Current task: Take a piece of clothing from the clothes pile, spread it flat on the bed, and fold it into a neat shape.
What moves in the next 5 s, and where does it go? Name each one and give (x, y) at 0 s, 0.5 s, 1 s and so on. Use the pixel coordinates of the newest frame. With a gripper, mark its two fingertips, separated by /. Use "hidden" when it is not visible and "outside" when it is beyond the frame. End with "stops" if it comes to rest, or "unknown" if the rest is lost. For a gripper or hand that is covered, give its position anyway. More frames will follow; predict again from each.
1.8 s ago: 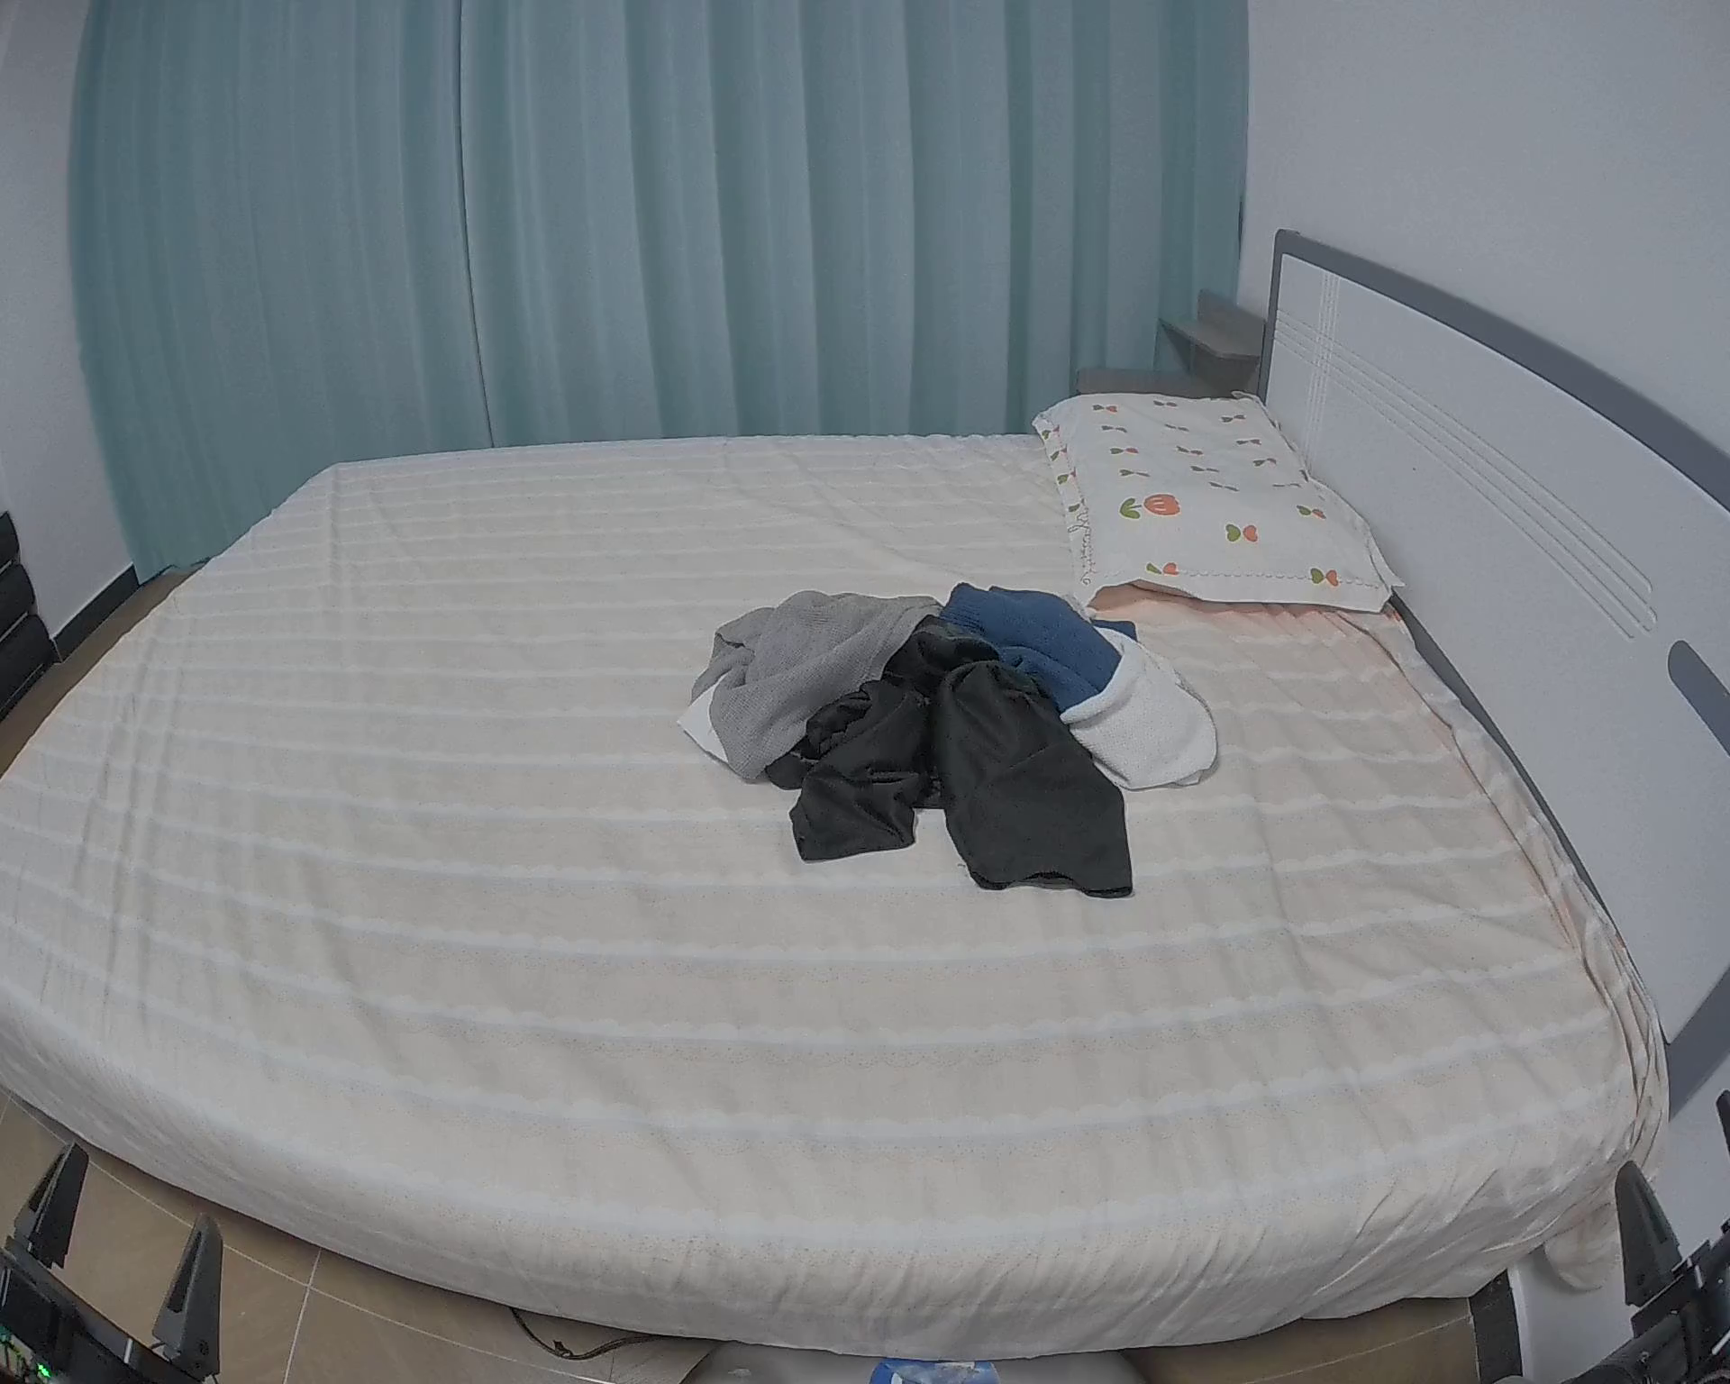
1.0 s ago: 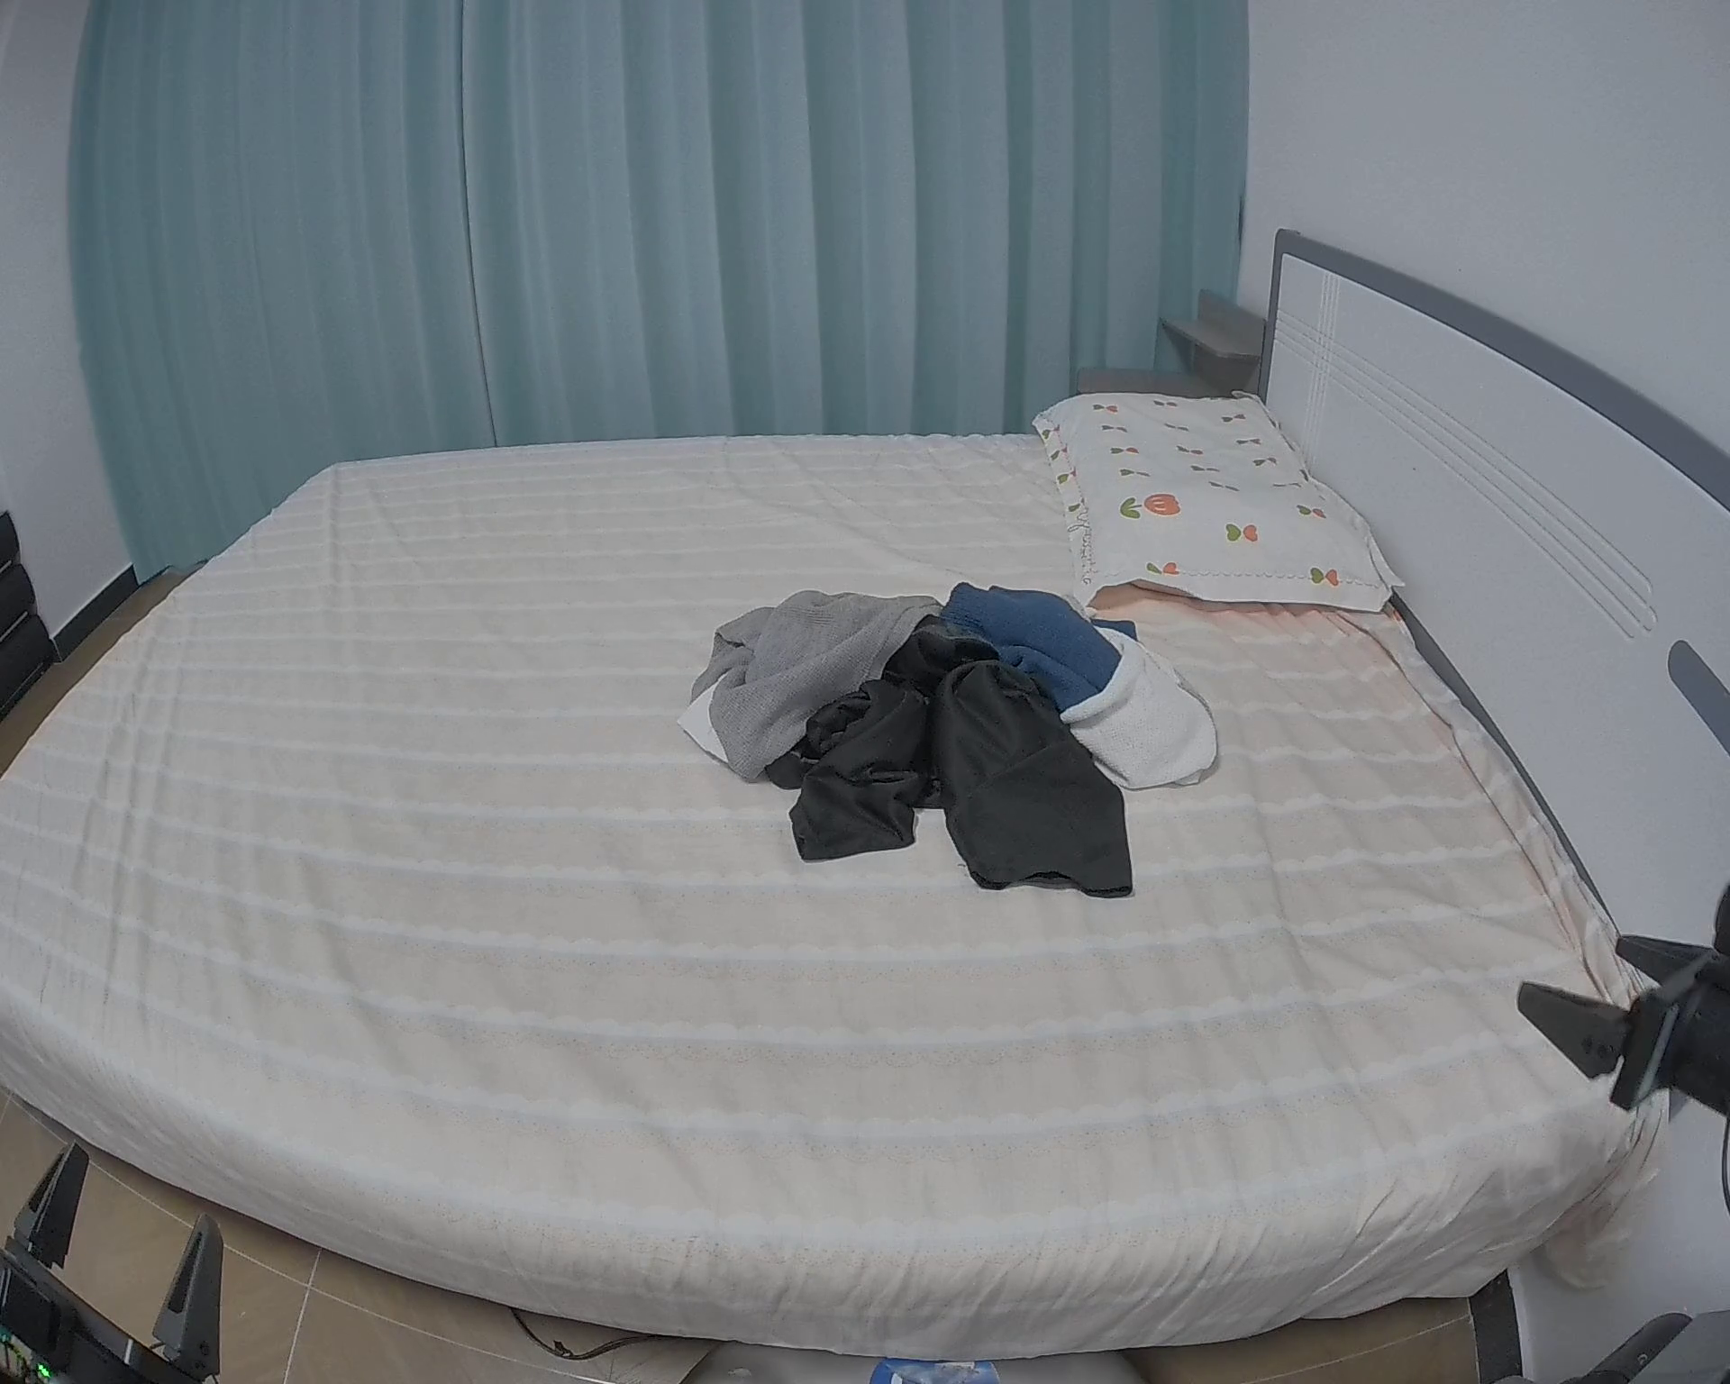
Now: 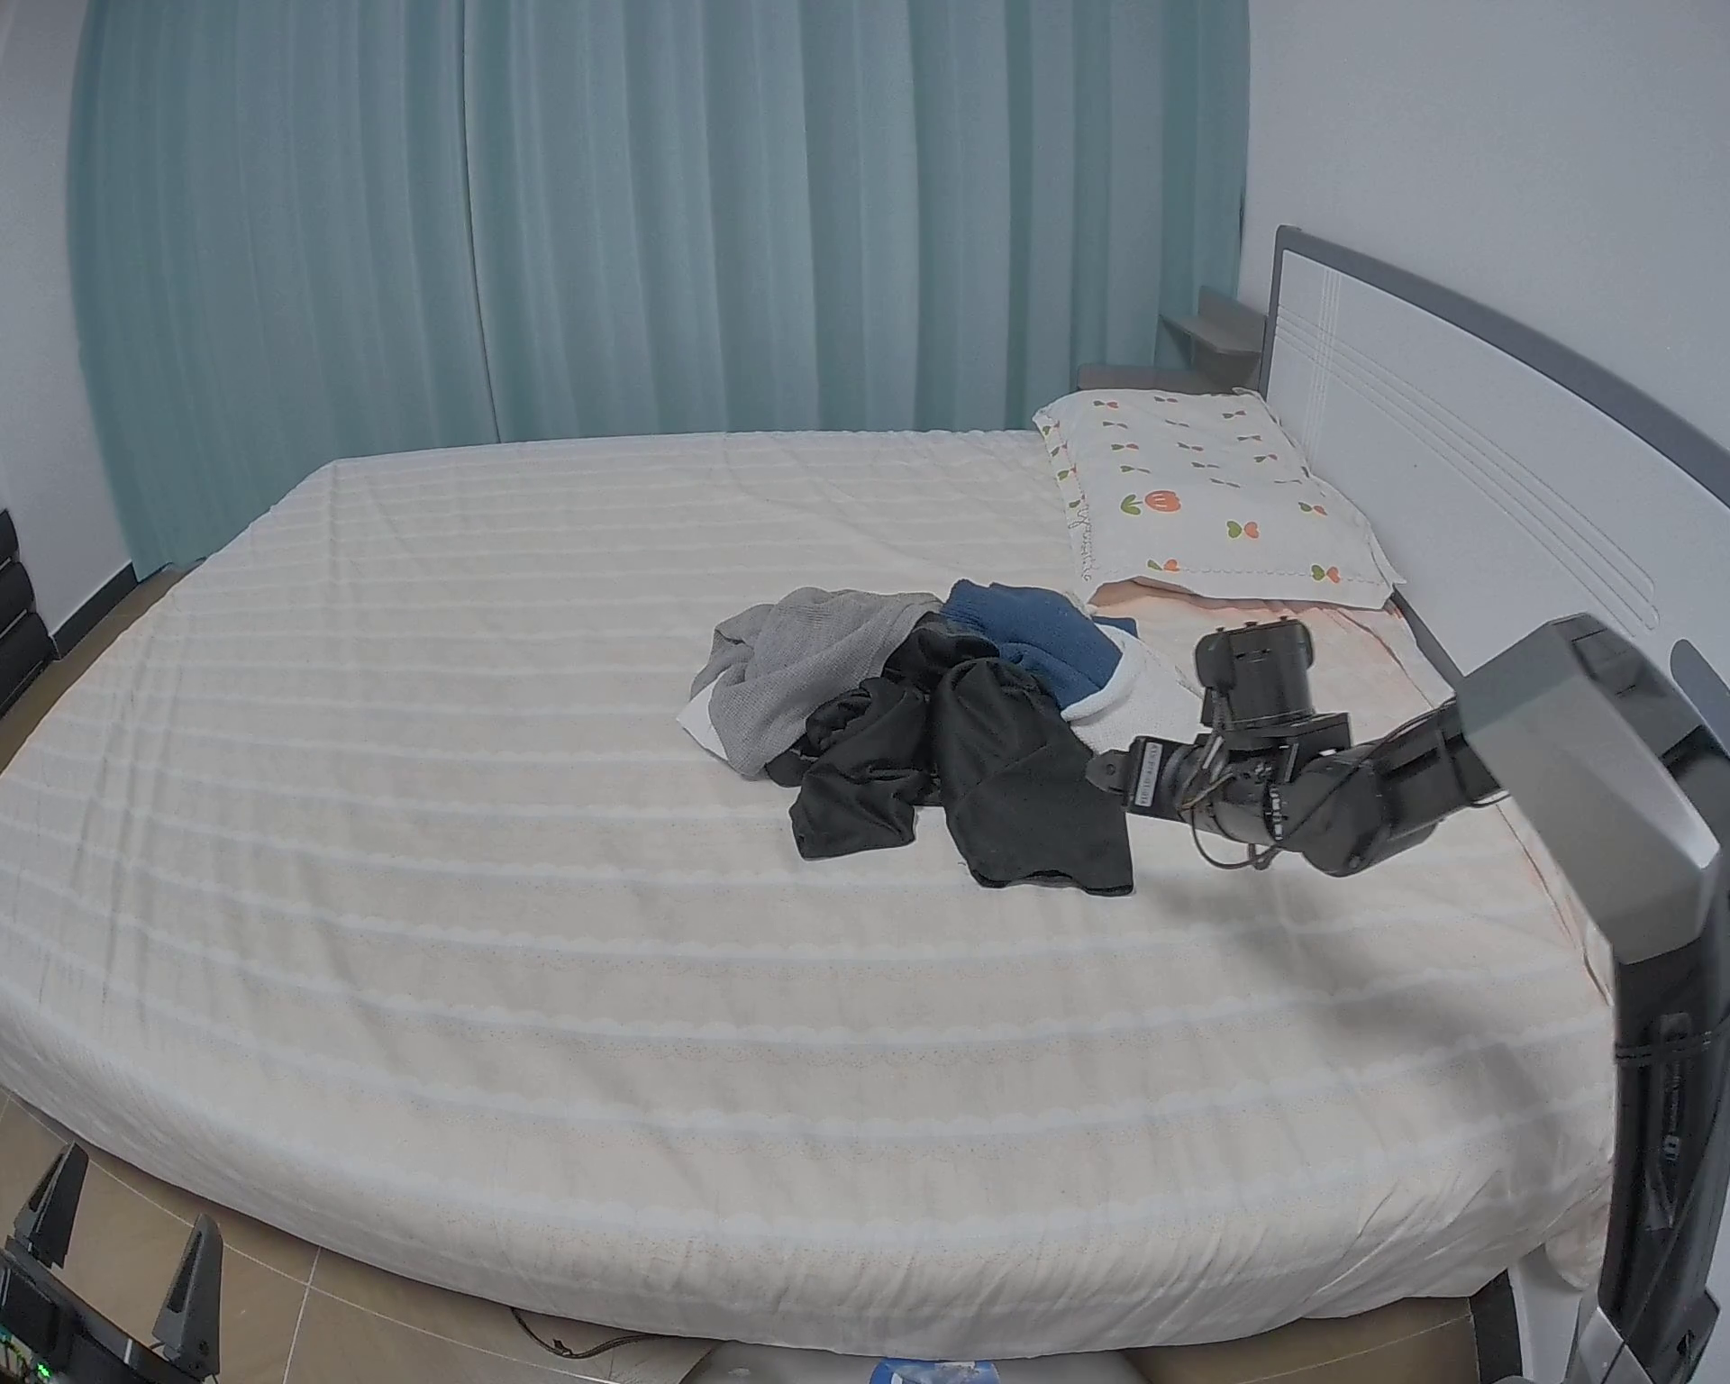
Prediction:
black T-shirt: (962, 773) (962, 773) (962, 770) (965, 775) (983, 789) (1022, 808) (1060, 828) (1079, 835) stops
robot's left gripper: (84, 1151)/(208, 1220) (84, 1151)/(208, 1220) (84, 1151)/(208, 1220) (84, 1151)/(208, 1220) (84, 1151)/(208, 1220) (74, 1139)/(198, 1211) (85, 974)/(205, 1064) (360, 914)/(499, 971) (677, 952)/(820, 981) (812, 961)/(941, 980) (826, 907)/(944, 913)
robot's right gripper: (1099, 758)/(1206, 780) (1038, 837)/(1137, 861) (1080, 840)/(1087, 841) (1096, 842)/(1103, 846) (1153, 843)/(1161, 847) (1267, 762)/(1274, 768) (1308, 692)/(1313, 699) (1314, 681)/(1319, 688) (1319, 682)/(1324, 689) (1324, 668)/(1330, 675) (1331, 660)/(1336, 667)

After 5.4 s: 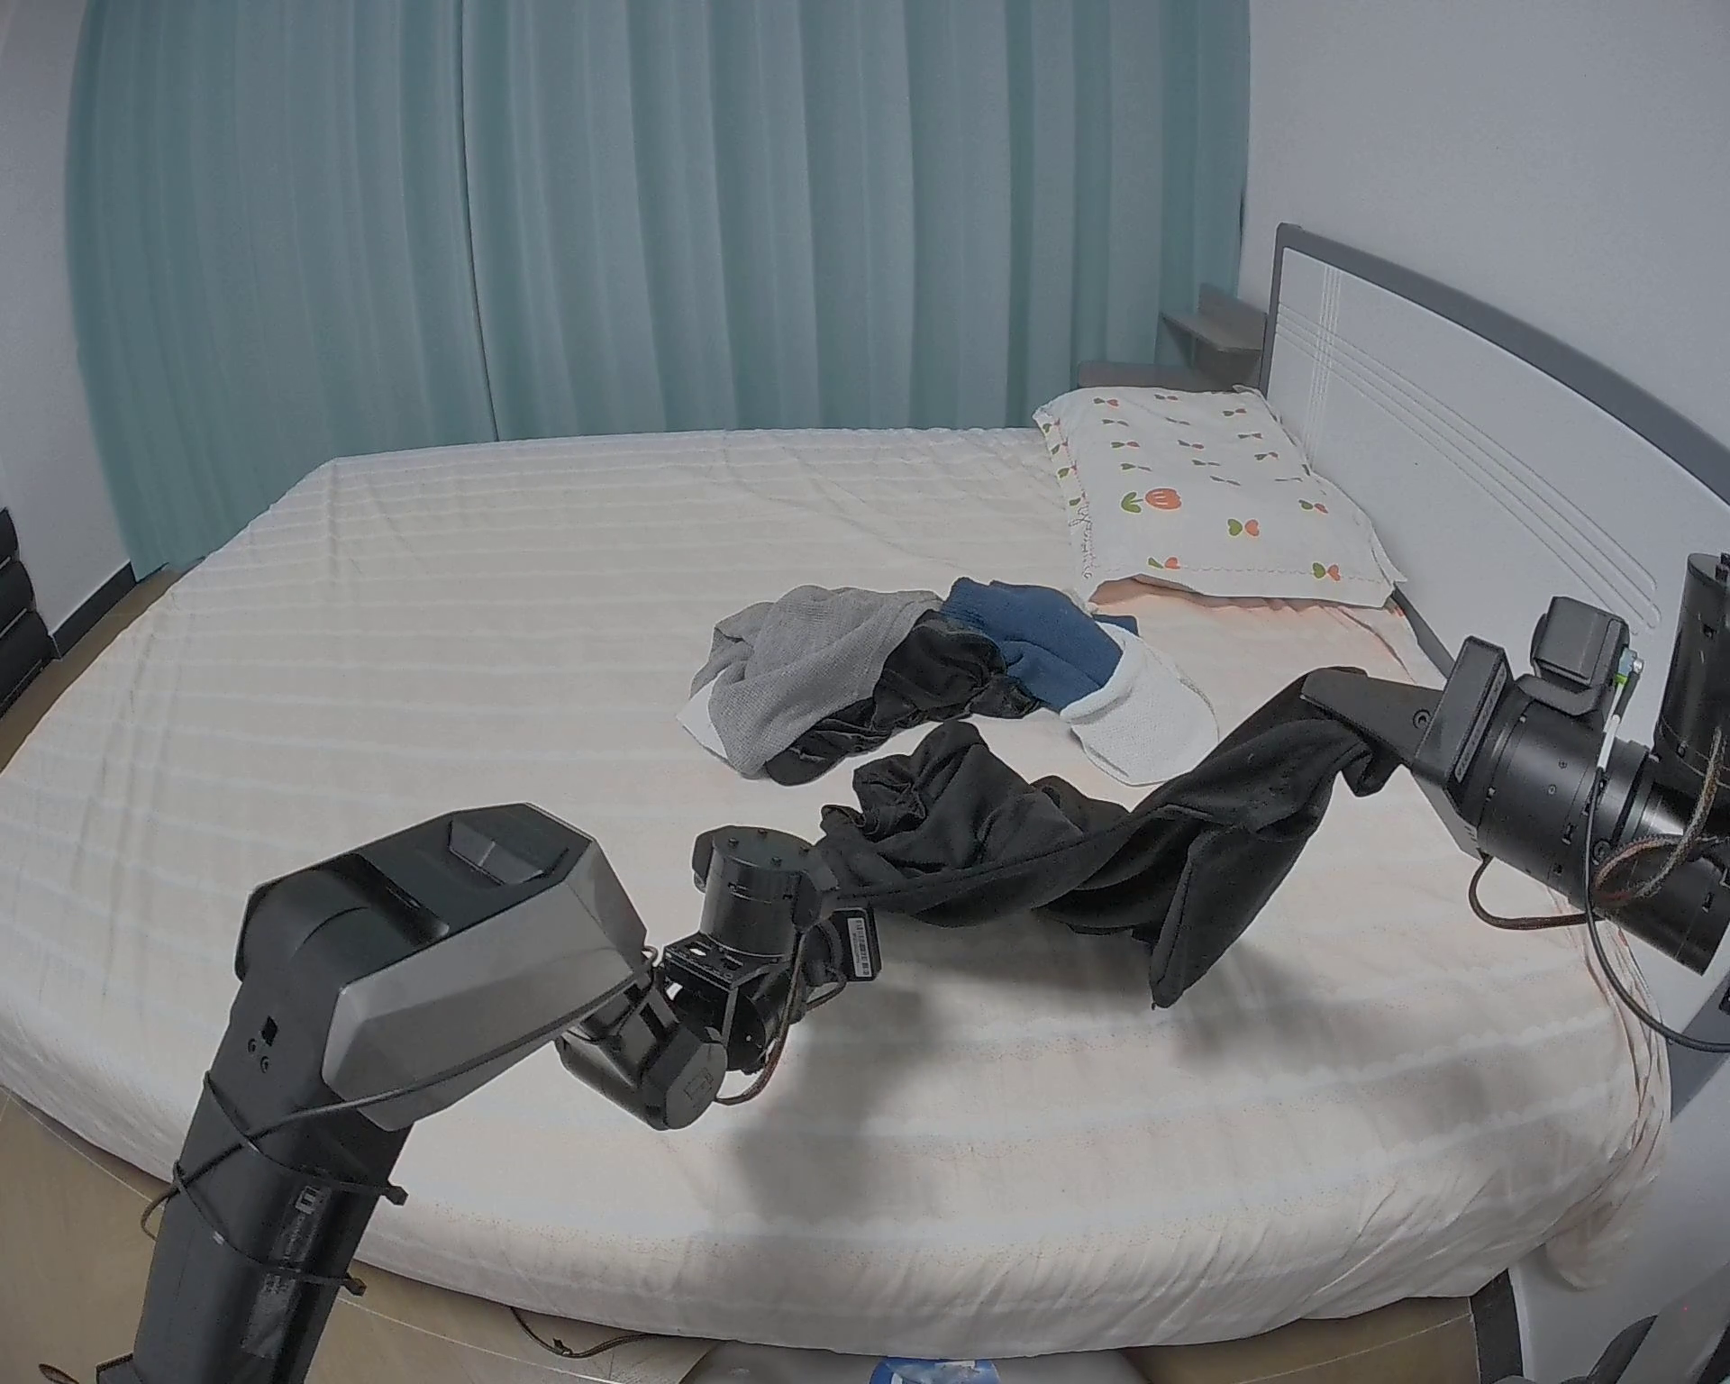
black T-shirt: (1092, 835) (1119, 735) (1038, 799) (987, 931) (965, 935) (982, 919) (1014, 898) (1048, 879) (1060, 877) (1067, 882) (1071, 889)
robot's left gripper: (827, 902)/(835, 901) (765, 717)/(773, 715) (704, 691)/(712, 686) (749, 883)/(756, 878) (741, 916)/(748, 912) (720, 887)/(727, 882) (692, 850)/(698, 845) (689, 851)/(695, 846) (683, 849)/(690, 844) (682, 849)/(689, 844) (669, 846)/(676, 840)
robot's right gripper: (1323, 665)/(1328, 672) (1327, 395)/(1332, 404) (1216, 518)/(1222, 527) (1117, 768)/(1123, 774) (1112, 827)/(1118, 833) (1130, 802)/(1136, 807) (1159, 757)/(1166, 763) (1174, 694)/(1179, 701) (1170, 691)/(1175, 698) stops

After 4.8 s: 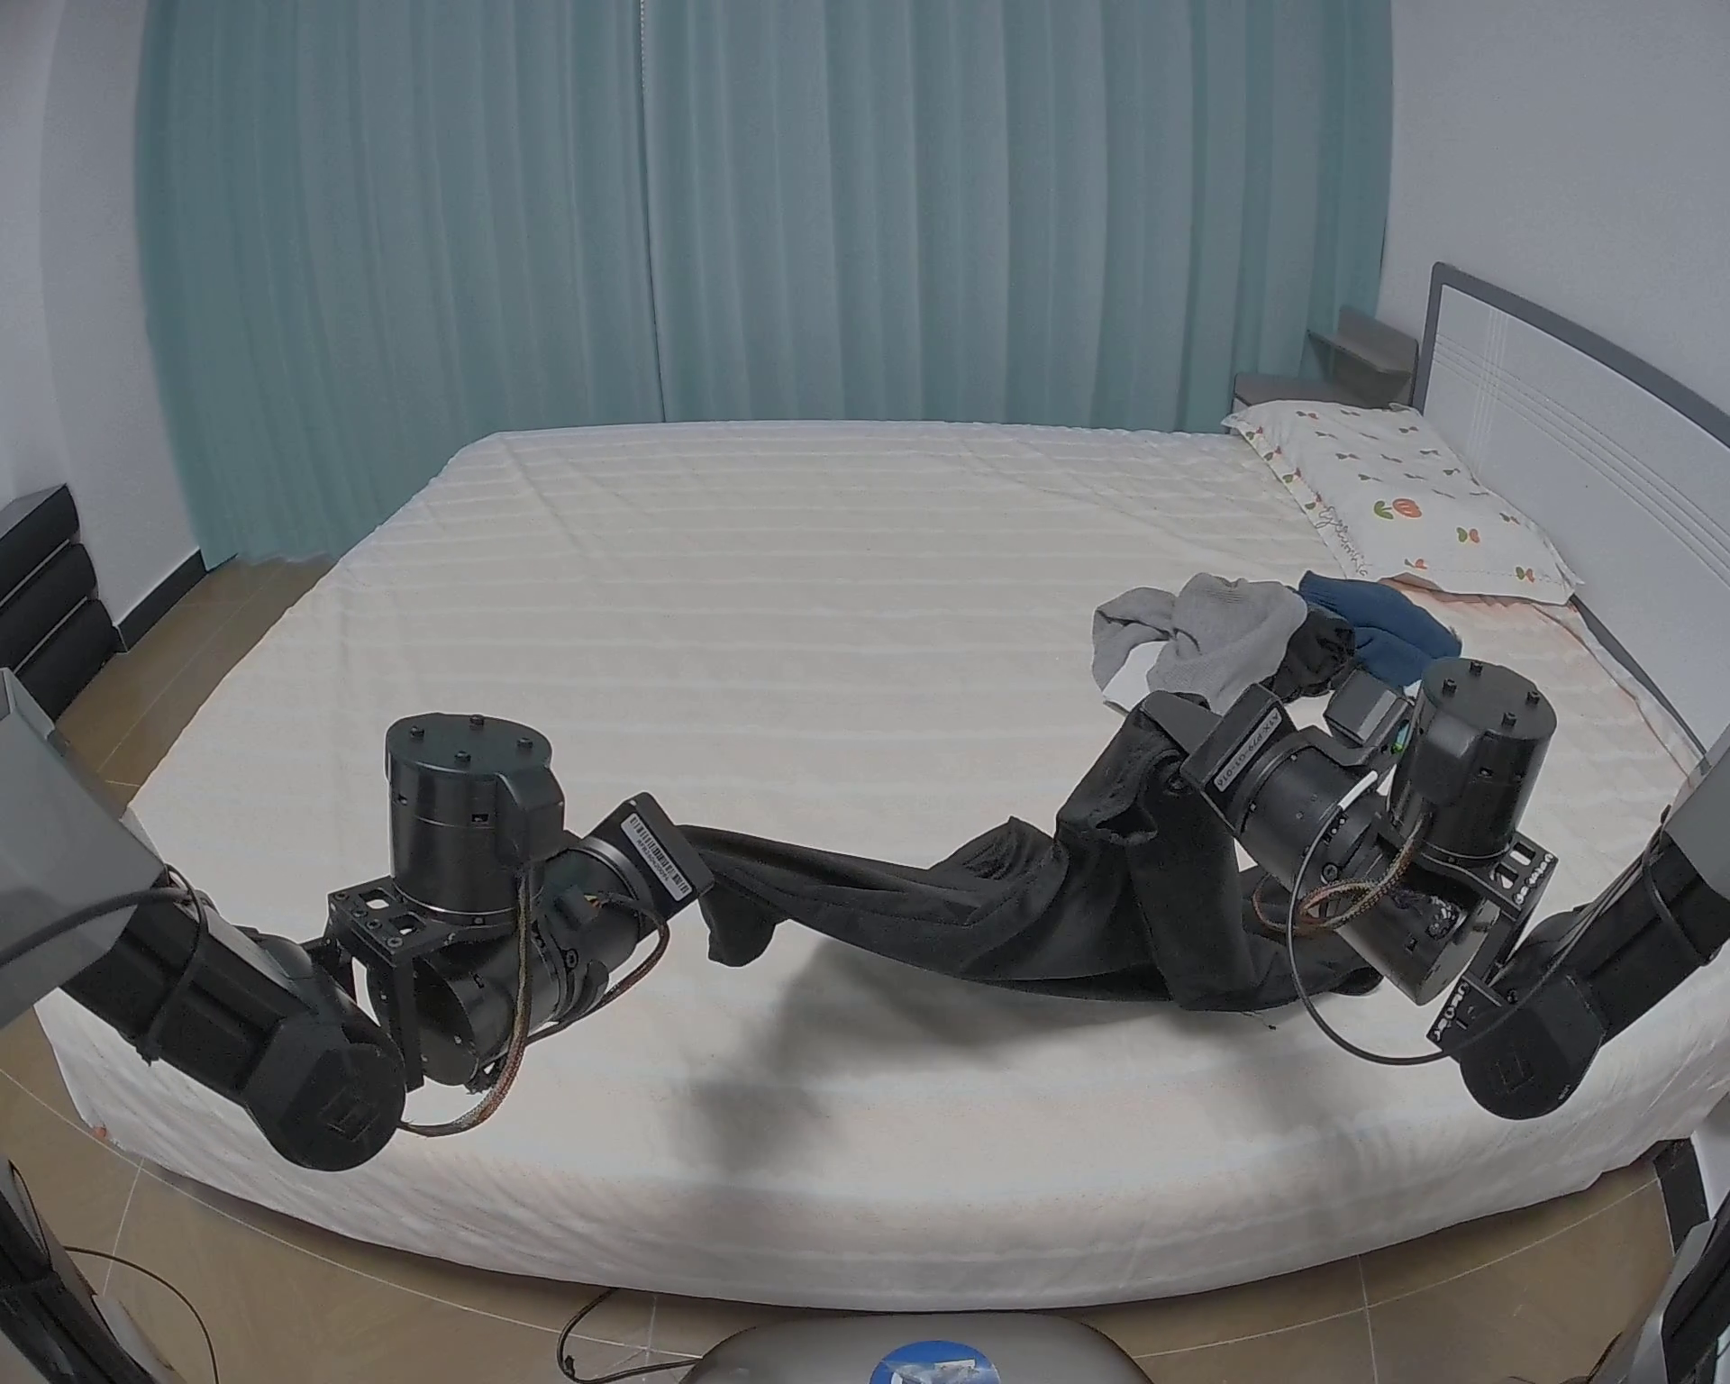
black T-shirt: (1071, 887) (1071, 892) (1060, 895) (1040, 860) (1004, 766) (976, 805) (965, 963) (958, 1029) (957, 1045) stops
robot's left gripper: (680, 848)/(687, 843) (668, 856)/(675, 851) (681, 916)/(689, 911) (635, 799)/(643, 792) (582, 487)/(589, 477) (661, 545)/(667, 537) (731, 698)/(736, 692) (725, 841)/(790, 767) (668, 924)/(753, 848) (659, 952)/(753, 875) (645, 983)/(741, 901)
robot's right gripper: (1162, 688)/(1167, 695) (1160, 686)/(1166, 693) (1227, 737)/(1232, 744) (1433, 454)/(1436, 467) (1449, 144)/(1454, 157) (1267, 329)/(1273, 337) (1187, 535)/(1193, 541) (1134, 676)/(1209, 740) (1186, 741)/(1266, 801) (1198, 772)/(1281, 831) (1188, 819)/(1277, 873)

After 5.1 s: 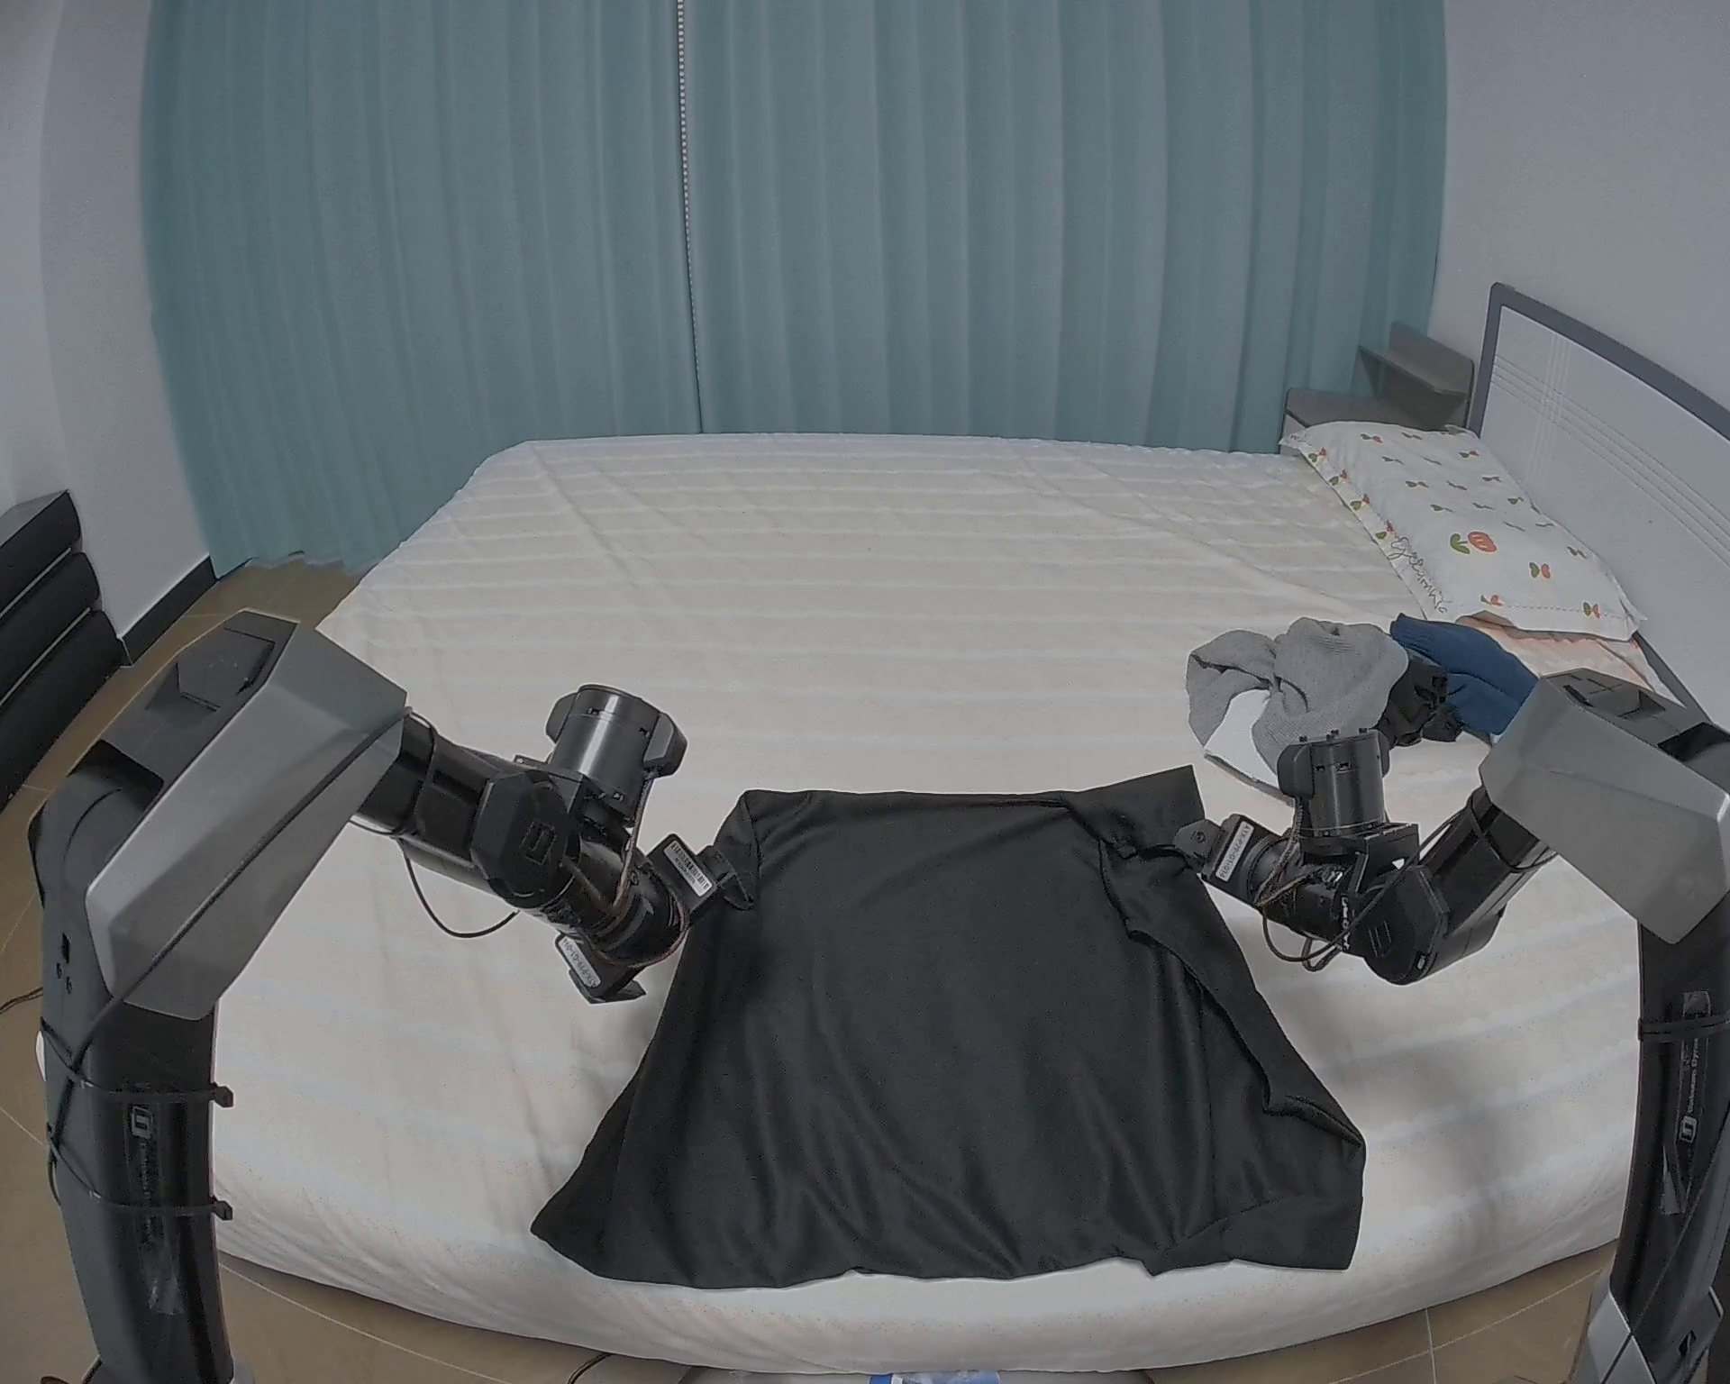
robot's left gripper: (642, 987)/(738, 903) (639, 993)/(729, 903) (634, 1009)/(716, 915) (631, 1027)/(712, 934) (629, 1035)/(711, 943) (629, 1039)/(711, 947) (628, 1041)/(711, 950) (628, 1041)/(711, 950) (628, 1043)/(711, 954) (615, 1059)/(707, 980) (611, 1070)/(705, 994)
robot's right gripper: (1186, 827)/(1276, 879) (1161, 885)/(1265, 909) (1127, 885)/(1237, 899) (1131, 896)/(1212, 898) (1195, 868)/(1201, 868) (1199, 866)/(1268, 885) (1155, 839)/(1258, 851) (1149, 875)/(1227, 859) (1213, 828)/(1219, 827) (1263, 820)/(1268, 821) (1290, 825)/(1348, 848)

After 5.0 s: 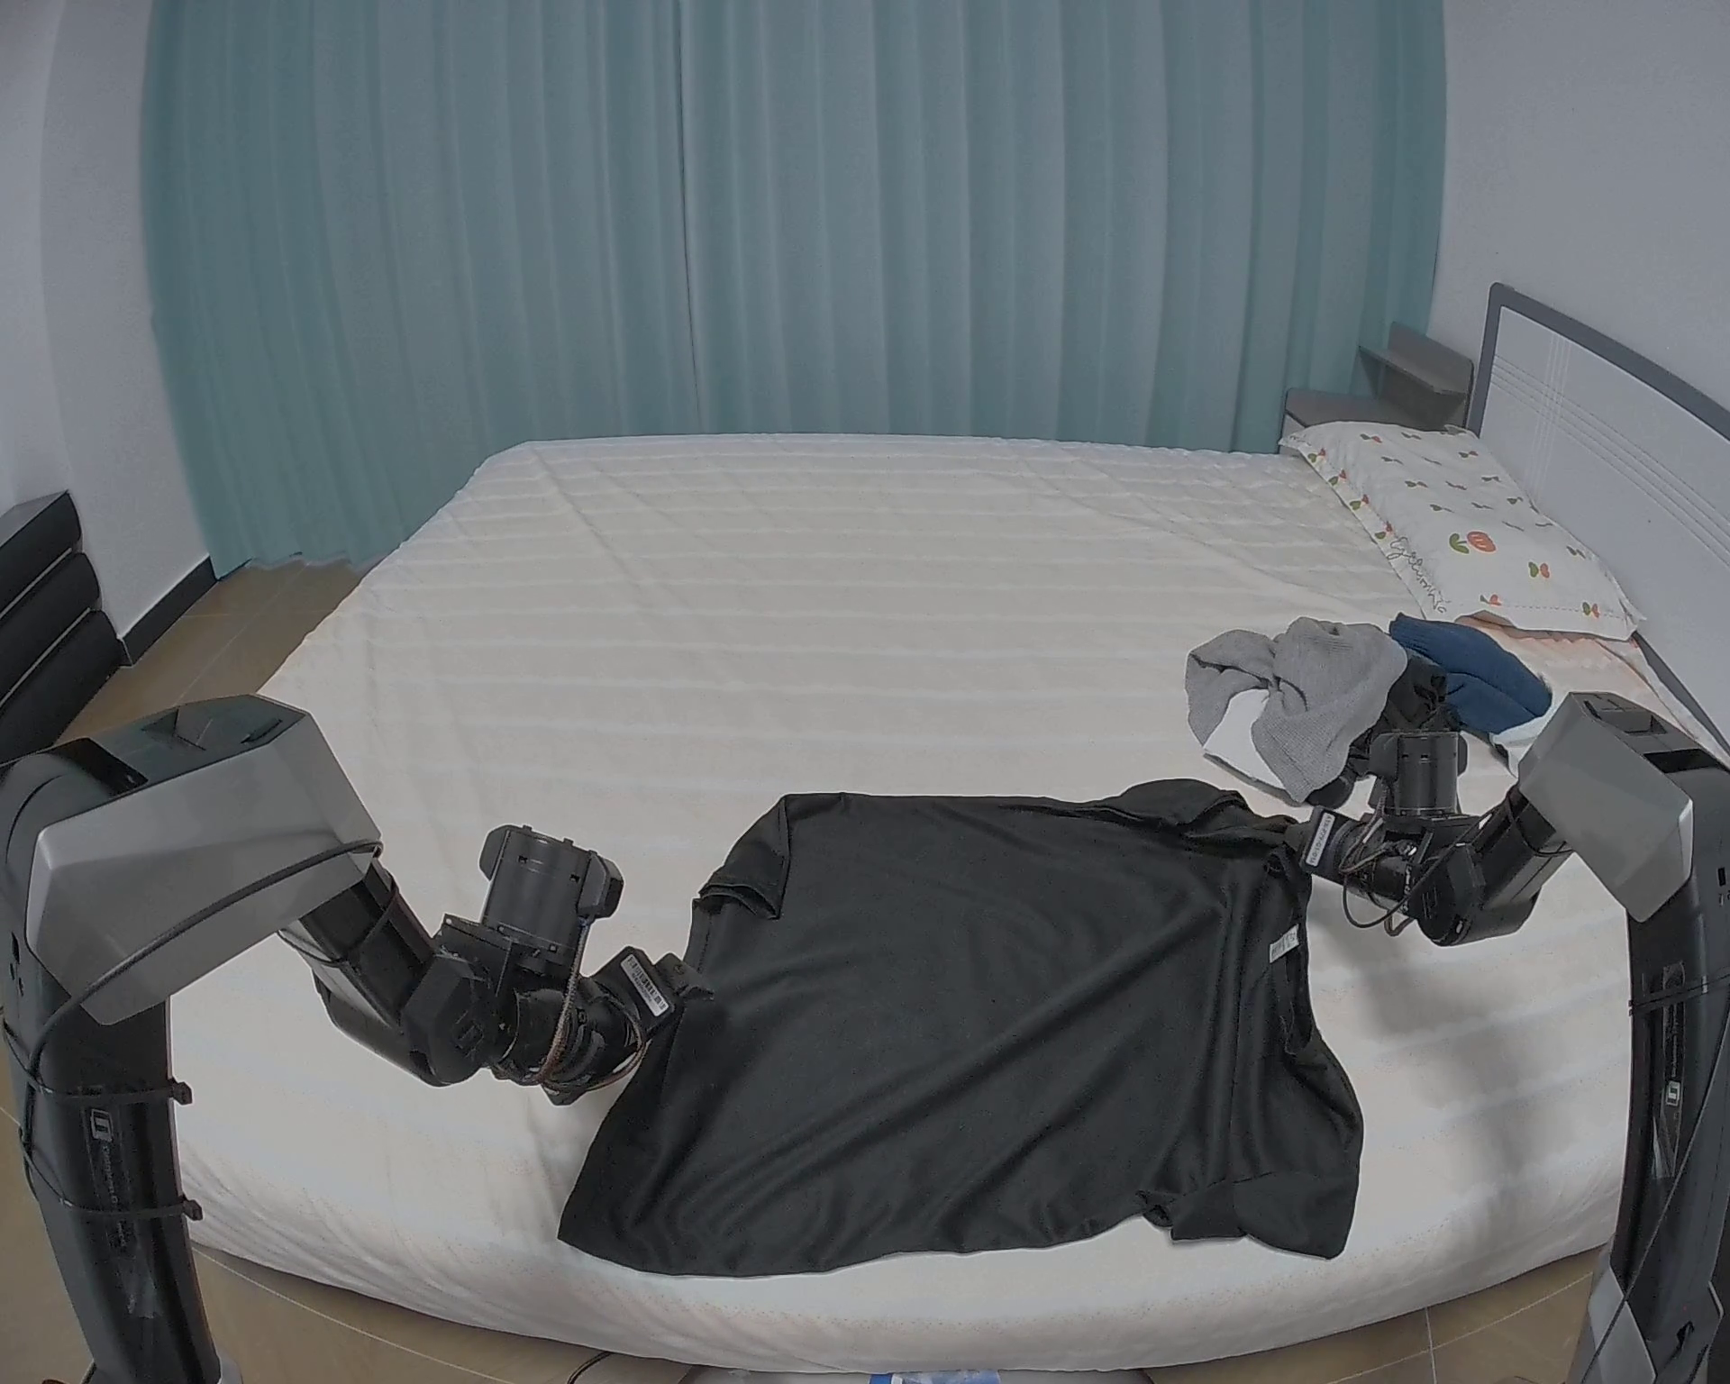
black T-shirt: (981, 1030) (981, 1030) (981, 1030) (986, 1031) (994, 1033) (998, 1033) (998, 1033) (998, 970) (998, 962) stops
robot's left gripper: (611, 1070)/(705, 994) (606, 1077)/(701, 1002) (606, 1085)/(702, 1010) (607, 1087)/(703, 1013) (606, 1095)/(702, 1022) (605, 1090)/(701, 1015) (607, 1092)/(706, 1017) (595, 1107)/(703, 1039) (564, 1109)/(678, 1054) (605, 1122)/(630, 1112) (593, 1161)/(600, 1160)
robot's right gripper: (1290, 825)/(1348, 848) (1283, 870)/(1360, 914) (1284, 976)/(1368, 1006) (1320, 1030)/(1325, 1031) (1391, 998)/(1397, 1000) (1365, 971)/(1431, 1027) (1355, 997)/(1407, 1065) (1338, 1046)/(1401, 1104) (1335, 1060)/(1404, 1112) (1321, 1054)/(1390, 1104) (1303, 1024)/(1367, 1078)

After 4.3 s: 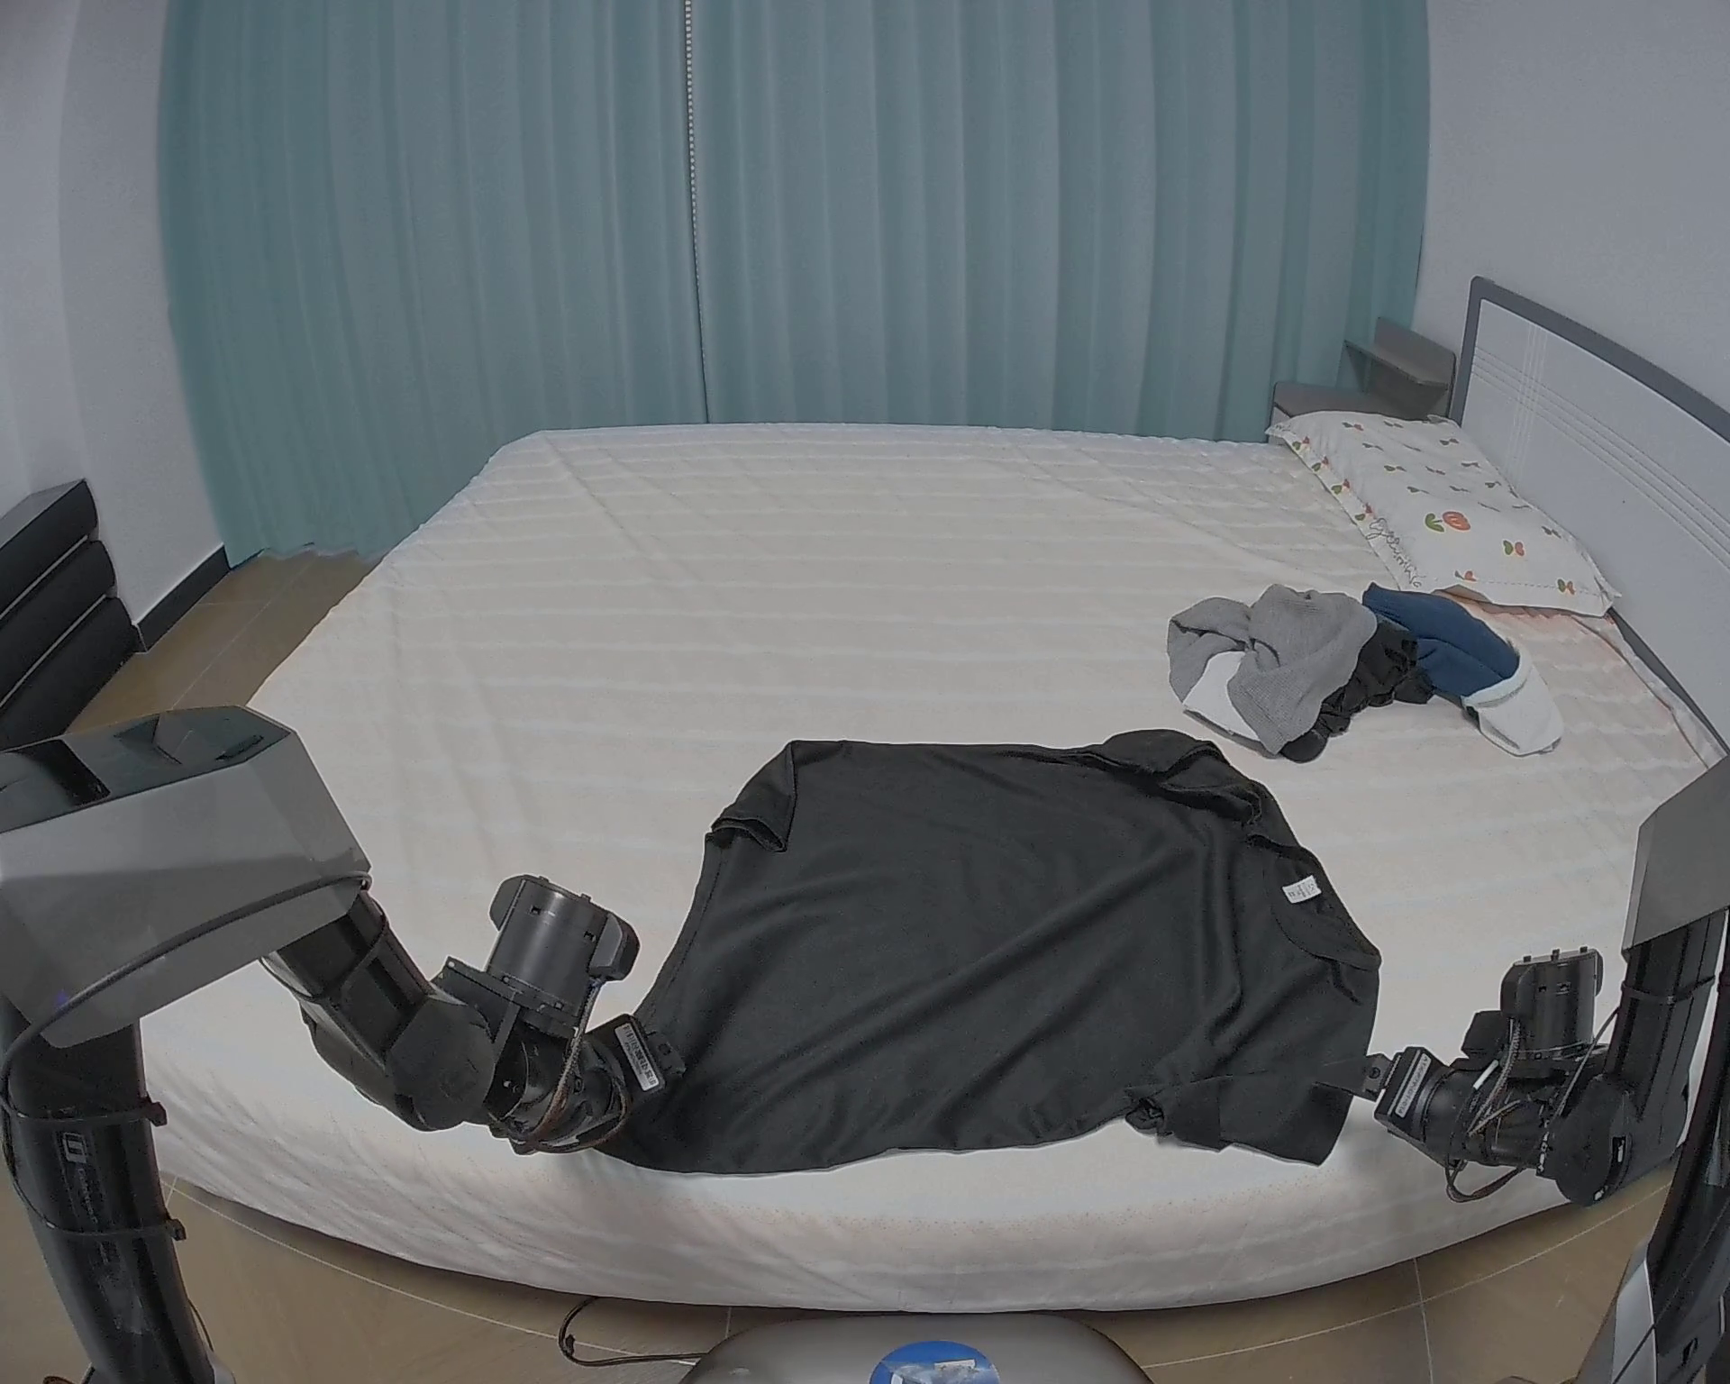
black T-shirt: (998, 957) (996, 956) (995, 955) (989, 949) (984, 925) (978, 922) (981, 924) (981, 925) (983, 925) (995, 942) (1008, 968)
robot's left gripper: (575, 1116)/(672, 1071) (599, 1151)/(606, 1150) (581, 1172)/(588, 1171) (587, 1087)/(594, 1084) (579, 1024)/(585, 1021) (575, 1027)/(581, 1023) (576, 1035)/(582, 1031) (576, 1041)/(582, 1037) (576, 1043)/(581, 1039) (572, 1079)/(578, 1076) (554, 1165)/(561, 1164)
robot's right gripper: (1325, 1063)/(1394, 1114) (1308, 1036)/(1376, 1091) (1334, 1033)/(1342, 1041) (1344, 951)/(1347, 955) (1314, 858)/(1317, 862) (1260, 835)/(1301, 877) (1285, 867)/(1348, 933) (1243, 965)/(1313, 1022) (1238, 995)/(1266, 1016) (1343, 1054)/(1347, 1057) (1429, 1130)/(1433, 1132)

